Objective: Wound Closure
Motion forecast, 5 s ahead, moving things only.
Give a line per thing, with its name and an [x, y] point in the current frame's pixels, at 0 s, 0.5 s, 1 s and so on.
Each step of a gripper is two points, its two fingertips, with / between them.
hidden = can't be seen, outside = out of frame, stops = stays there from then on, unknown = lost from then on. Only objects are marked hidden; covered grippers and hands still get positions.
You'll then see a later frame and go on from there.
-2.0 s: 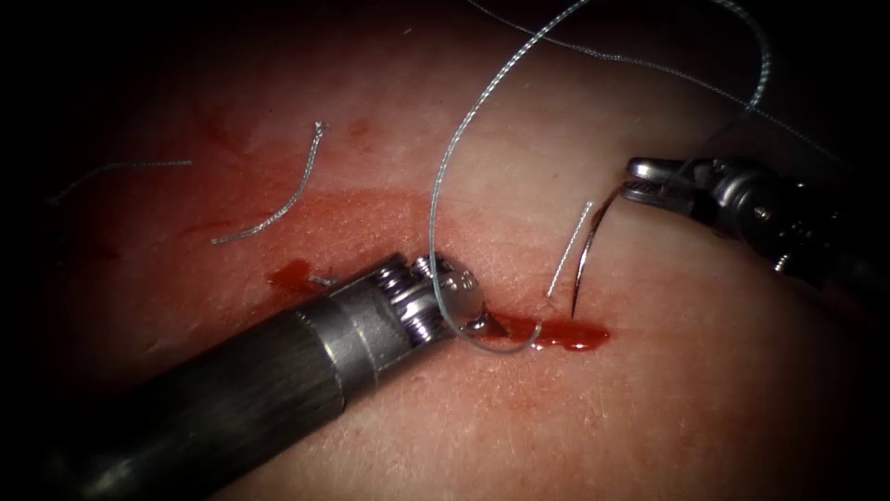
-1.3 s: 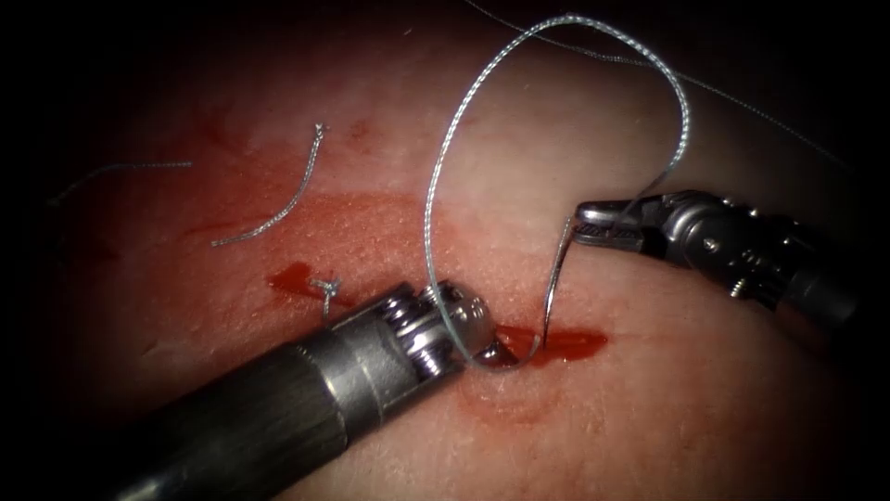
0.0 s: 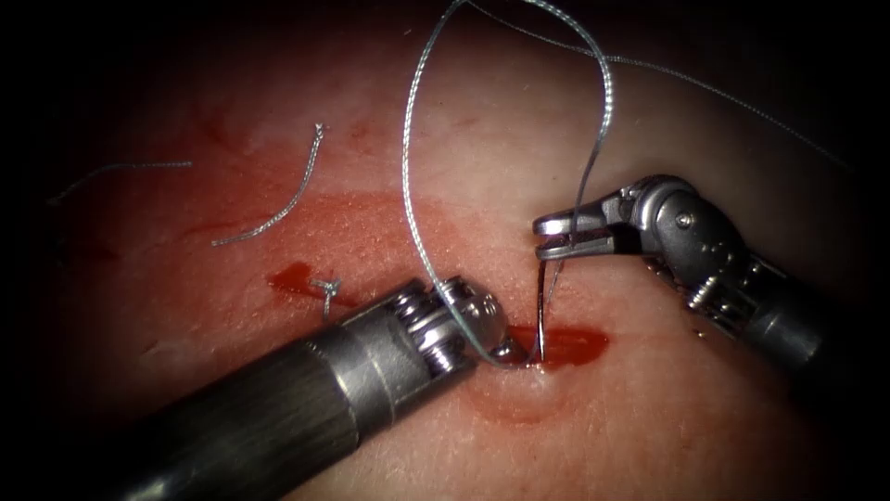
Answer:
curved suture needle: [560, 248] [564, 243] [562, 234] [567, 242] [562, 262] [563, 276] [558, 305] [554, 311] [554, 322] [555, 334] [569, 377]
braided suture thread: [494, 156] [486, 156] [481, 156] [487, 156] [483, 159] [487, 161] [486, 166] [478, 164] [478, 180] [481, 202] [484, 213]
left gripper: [527, 354]/[521, 363] [527, 356]/[521, 366] [527, 356]/[521, 366] [530, 366]/[524, 374] [531, 365]/[526, 373] [531, 367]/[526, 376] [526, 354]/[518, 371] [502, 325]/[507, 371] [503, 304]/[481, 410] [512, 285]/[452, 458] [602, 326]/[541, 444]
right gripper: [534, 225]/[537, 252] [535, 224]/[540, 253] [533, 210]/[538, 239] [541, 214]/[548, 246] [535, 217]/[544, 250] [542, 212]/[551, 244] [540, 218]/[546, 244] [534, 217]/[538, 242] [539, 236]/[540, 253] [548, 259]/[545, 266] [547, 298]/[542, 305]

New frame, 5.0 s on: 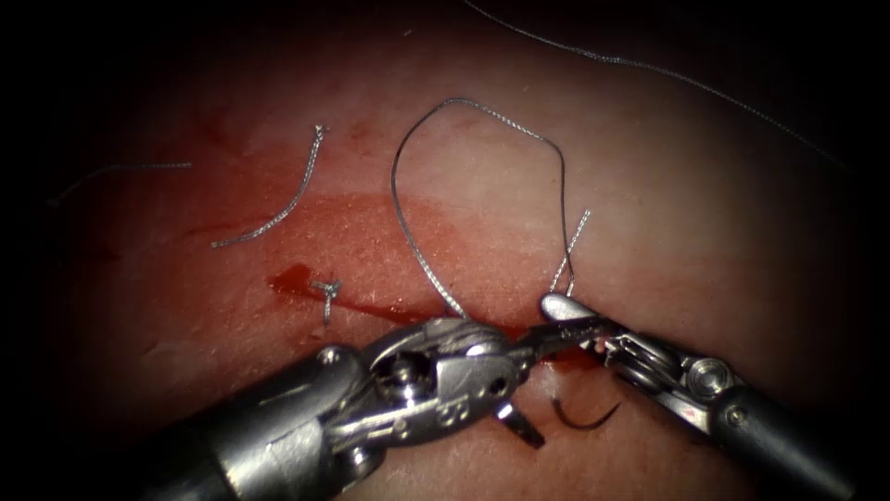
braided suture thread: [484, 213] [487, 214] [500, 217] [513, 220] [519, 218] [487, 210] [461, 204] [454, 203] [453, 203] stops
left gripper: [602, 326]/[541, 444] [587, 387]/[559, 451] outside outside outside outside outside outside outside outside outside
right gripper: [547, 298]/[542, 305] [552, 296]/[548, 303] [546, 273]/[541, 282] [539, 249]/[535, 260] [521, 246]/[517, 260] [505, 362]/[504, 375] [517, 423]/[516, 434] [549, 361]/[548, 376] [541, 351]/[540, 367] [521, 355]/[519, 404] [516, 357]/[515, 397]

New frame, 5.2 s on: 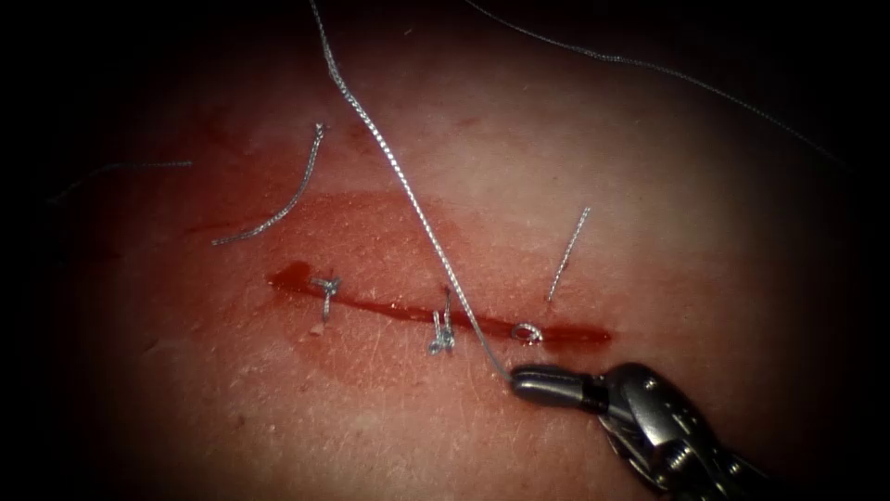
curved suture needle: hidden hidden hidden hidden [528, 186] [502, 210] [459, 249] [416, 288] [416, 288] [416, 288] [413, 295]
braided suture thread: [445, 209] [450, 205] [458, 203] [473, 208] [557, 239] [572, 237] [510, 204] [448, 170] [448, 170] [449, 172] [463, 184]
left gripper: outside outside outside outside [573, 234]/[576, 260] [507, 211]/[525, 248] [397, 173]/[441, 228] [286, 135]/[357, 207] [378, 17]/[442, 95] [378, 43]/[421, 111] [443, 64]/[444, 78]
right gripper: [512, 373]/[510, 384] [529, 363]/[528, 377] [555, 349]/[553, 364] [585, 309]/[583, 367] [656, 223]/[636, 294] [690, 187]/[658, 245] [684, 198]/[652, 253] [677, 209]/[645, 260] [670, 213]/[636, 266] [665, 218]/[632, 271] [658, 221]/[629, 268]

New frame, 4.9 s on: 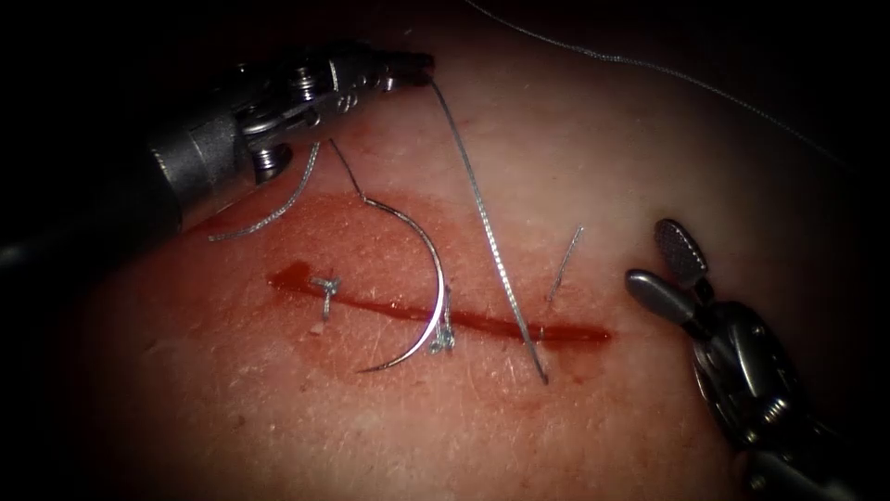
curved suture needle: [416, 289] [400, 317] [389, 357] [378, 396] [364, 412] [353, 420] [357, 430] [375, 442] [384, 448] stops
braided suture thread: [453, 181] [503, 198] [522, 241] [541, 285] [517, 280] [490, 277] [483, 294] [486, 302] stops
left gripper: [432, 60]/[432, 74] [485, 81]/[488, 96] [496, 195]/[498, 208] [507, 310]/[507, 320] [521, 294]/[521, 307] [517, 279]/[517, 293] [493, 315]/[493, 326] [498, 340]/[498, 350] [521, 341]/[521, 351] [529, 337]/[529, 348] [529, 339]/[529, 350]
right gripper: [662, 221]/[627, 277] [644, 221]/[636, 234] [594, 231]/[586, 244] [544, 240]/[536, 254] [512, 287]/[508, 300] [487, 334]/[488, 347] [479, 347]/[481, 360] [508, 310]/[503, 321] [547, 266]/[536, 272] [564, 255]/[545, 260] [587, 252]/[550, 259]

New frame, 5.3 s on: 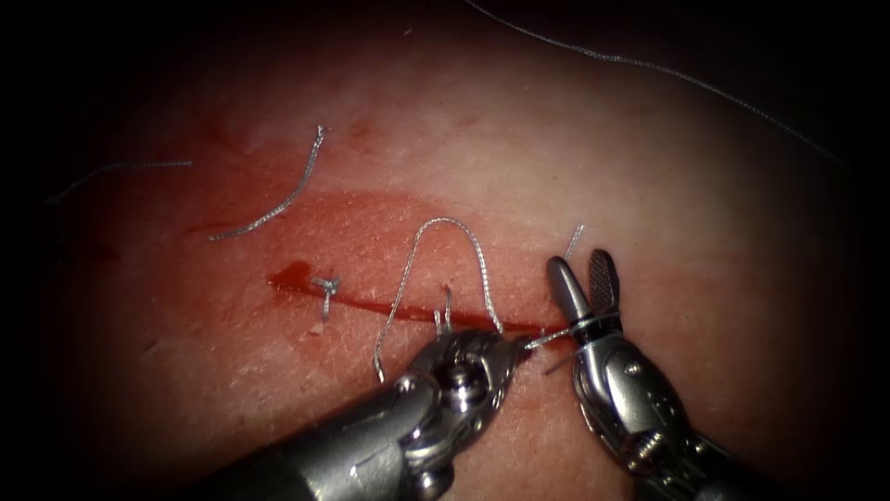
curved suture needle: [385, 451] [385, 451] [376, 444] [354, 428] [350, 424] [352, 422] [366, 390] [390, 365] [407, 343] [396, 324] [386, 284]
braided suture thread: [491, 299] [490, 296] [493, 281] [502, 246] [498, 245] [509, 246] [515, 231] [511, 219] [509, 209] [506, 206] [494, 195]
left gripper: [530, 340]/[530, 351] [534, 338]/[534, 350] [522, 287]/[524, 296] [489, 159]/[495, 164] [452, 161]/[460, 163] [469, 139]/[477, 141] [492, 102]/[501, 100] [495, 62]/[504, 60] [498, 28]/[508, 25] [504, 15]/[515, 12] [500, 2]/[511, 0]
right gripper: [601, 250]/[553, 259] [591, 237]/[545, 245] [585, 235]/[548, 242] [584, 237]/[566, 243] [578, 256]/[565, 262] [606, 302]/[592, 312] [598, 344]/[591, 354] [569, 391]/[564, 403] [547, 431]/[543, 444] [549, 441]/[545, 455] [548, 453]/[542, 467]

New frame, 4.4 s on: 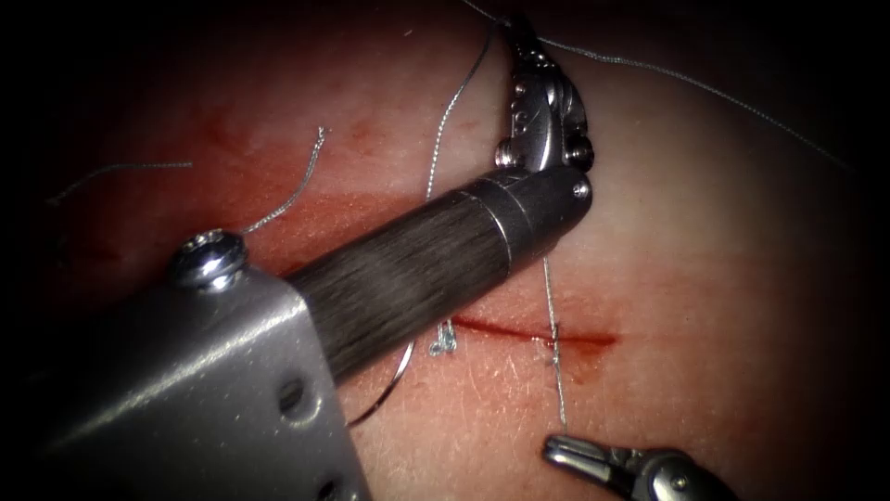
curved suture needle: [398, 334] [387, 285] [384, 277] [389, 273] [388, 286] [397, 317] [413, 345] [428, 373] [438, 378] [473, 390] [510, 398]
braided suture thread: [509, 209] [494, 195] [494, 195] [493, 206] [489, 217] [506, 239] [515, 264] [524, 290] [530, 291] [540, 303] [537, 315]
left gripper: [505, 18]/[516, 15] [501, 3]/[512, 0] [496, 0]/[507, 0] [482, 3]/[493, 1] [473, 8]/[481, 9] [472, 43]/[476, 51] [457, 128]/[462, 136] [442, 214]/[449, 221] [442, 221]/[451, 228] [470, 216]/[478, 220] [489, 237]/[498, 242]
right gripper: [549, 438]/[545, 452] [548, 452]/[542, 466] [548, 456]/[542, 470] [551, 446]/[547, 456] [582, 396]/[576, 406] [587, 322]/[579, 335] [550, 270]/[544, 284] [514, 218]/[508, 234] [527, 232]/[527, 247] [535, 333]/[540, 347] [544, 349]/[552, 363]

